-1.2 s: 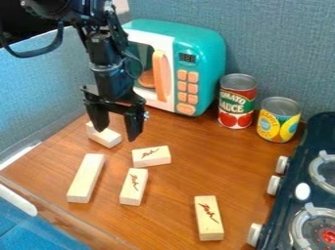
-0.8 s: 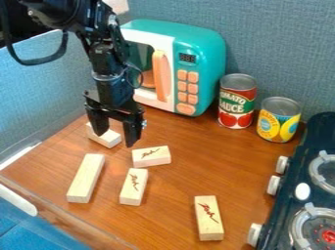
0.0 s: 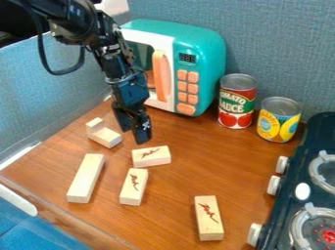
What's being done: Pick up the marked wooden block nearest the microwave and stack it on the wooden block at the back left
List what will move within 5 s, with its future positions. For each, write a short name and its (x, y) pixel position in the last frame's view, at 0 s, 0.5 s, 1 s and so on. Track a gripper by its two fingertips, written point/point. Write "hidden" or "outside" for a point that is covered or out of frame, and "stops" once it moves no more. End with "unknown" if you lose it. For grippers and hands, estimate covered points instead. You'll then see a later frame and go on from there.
wooden block with red marking: (151, 156) (151, 156) (151, 156) (150, 156) (140, 142) (124, 129) (114, 128) (109, 127) (104, 127) (103, 130) (102, 133)
black robot gripper: (126, 130)/(141, 144) (135, 132)/(148, 145) (142, 137)/(155, 152) (142, 148)/(154, 163) (131, 135)/(145, 148) (112, 125)/(131, 136) (104, 126)/(123, 134) (99, 124)/(118, 132) (96, 120)/(116, 129) (98, 112)/(122, 121) (100, 105)/(127, 114)

